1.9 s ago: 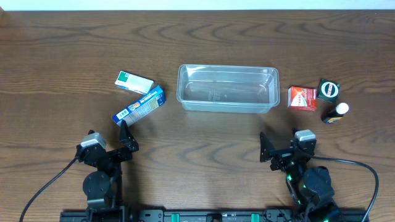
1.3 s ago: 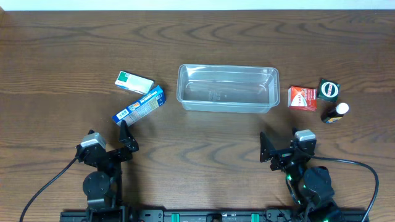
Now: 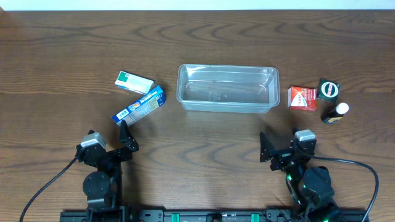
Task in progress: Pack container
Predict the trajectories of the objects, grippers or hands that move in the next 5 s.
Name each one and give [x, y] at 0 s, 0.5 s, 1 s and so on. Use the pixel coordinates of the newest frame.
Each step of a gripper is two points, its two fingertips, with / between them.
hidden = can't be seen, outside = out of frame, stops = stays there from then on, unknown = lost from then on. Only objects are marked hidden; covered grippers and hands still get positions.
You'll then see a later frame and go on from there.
blue Kool Fever box: [139, 107] [139, 107] [139, 107] [139, 107] [139, 107] [139, 107] [139, 107] [139, 107] [139, 107] [139, 108] [140, 99]
robot's left gripper: [93, 130]/[123, 122] [93, 130]/[123, 122] [95, 129]/[126, 122] [96, 102]/[133, 104] [110, 92]/[141, 94] [115, 89]/[143, 97] [130, 89]/[151, 102] [134, 95]/[147, 103] [136, 102]/[146, 109] [137, 103]/[145, 108] [137, 103]/[142, 106]

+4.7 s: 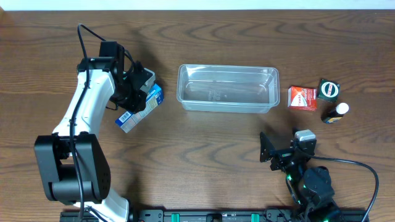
blue Kool Fever box: [139, 108] [140, 94] [140, 79] [150, 64] [191, 56] [213, 79] [214, 85] [211, 86] [208, 87] [206, 92] [203, 98]
clear plastic container: [228, 88] [228, 88] [228, 88] [228, 88] [228, 88] [228, 88] [228, 88] [227, 88] [226, 88] [224, 90] [222, 93]
robot's left gripper: [137, 103]/[144, 107] [137, 103]/[142, 106] [137, 101]/[140, 103] [146, 57]/[148, 59] [197, 55]/[199, 58] [215, 76]/[216, 79] [216, 84]/[216, 87] [208, 77]/[208, 79] [209, 80]/[209, 83] [205, 90]/[205, 93] [205, 88]/[206, 106]

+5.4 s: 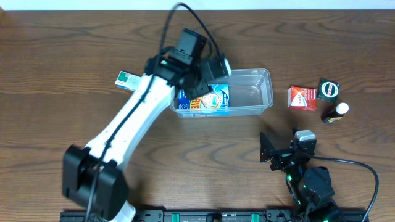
white and green box: [134, 82] [134, 82] [134, 82] [134, 82] [134, 82] [134, 82] [134, 82] [134, 83] [129, 79] [121, 70] hidden
robot's left gripper: [201, 69]/[208, 87] [137, 63]/[168, 67] [122, 75]/[151, 63] [125, 77]/[144, 55] [129, 89]/[143, 67] [128, 96]/[141, 74] [127, 94]/[139, 72] [128, 91]/[137, 78] [128, 89]/[138, 80] [115, 63]/[130, 58] [148, 44]/[166, 48]

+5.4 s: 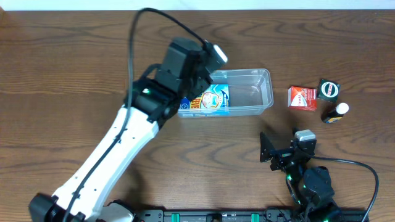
robot's left gripper: [195, 59]/[206, 74] [207, 78]/[211, 94] [204, 81]/[205, 96] [201, 85]/[203, 99] [197, 79]/[200, 104] [197, 68]/[201, 95] [174, 54]/[189, 67] [105, 62]/[137, 58] [100, 64]/[131, 58] stops
robot's right gripper: [263, 133]/[292, 128] [263, 133]/[292, 128] [263, 133]/[292, 128] [263, 133]/[292, 128] [263, 133]/[292, 128] [263, 133]/[292, 128] [263, 133]/[292, 128] [263, 133]/[292, 128] [264, 132]/[294, 128] [277, 123]/[310, 121] [347, 110]/[393, 125]

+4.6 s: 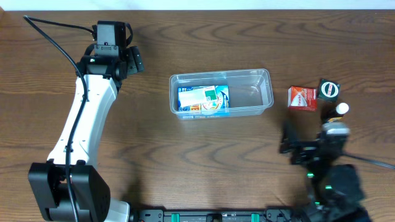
red Panadol box: [302, 98] [302, 98] [302, 98] [302, 98] [302, 98] [302, 98] [302, 98] [302, 98] [302, 98] [299, 98] [304, 89]
robot's right gripper: [286, 120]/[322, 120] [349, 109]/[394, 125] [350, 103]/[385, 121] [336, 90]/[370, 102] [303, 86]/[336, 87] [295, 87]/[325, 90] [288, 91]/[316, 96] [289, 94]/[317, 99] [288, 94]/[316, 100] [287, 96]/[309, 100] [291, 90]/[313, 95]

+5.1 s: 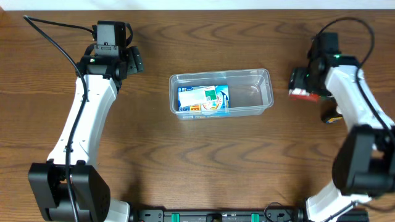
red Panadol box: [305, 88] [275, 70] [240, 93] [247, 98] stops
robot's right gripper: [294, 83]/[317, 88] [259, 68]/[285, 67] [226, 88]/[251, 84] [228, 89]/[253, 85] [253, 80]/[274, 79] [254, 88]/[254, 88] [246, 99]/[246, 99] [245, 98]/[245, 98] [246, 91]/[246, 91] [253, 80]/[253, 80] [254, 82]/[254, 82]

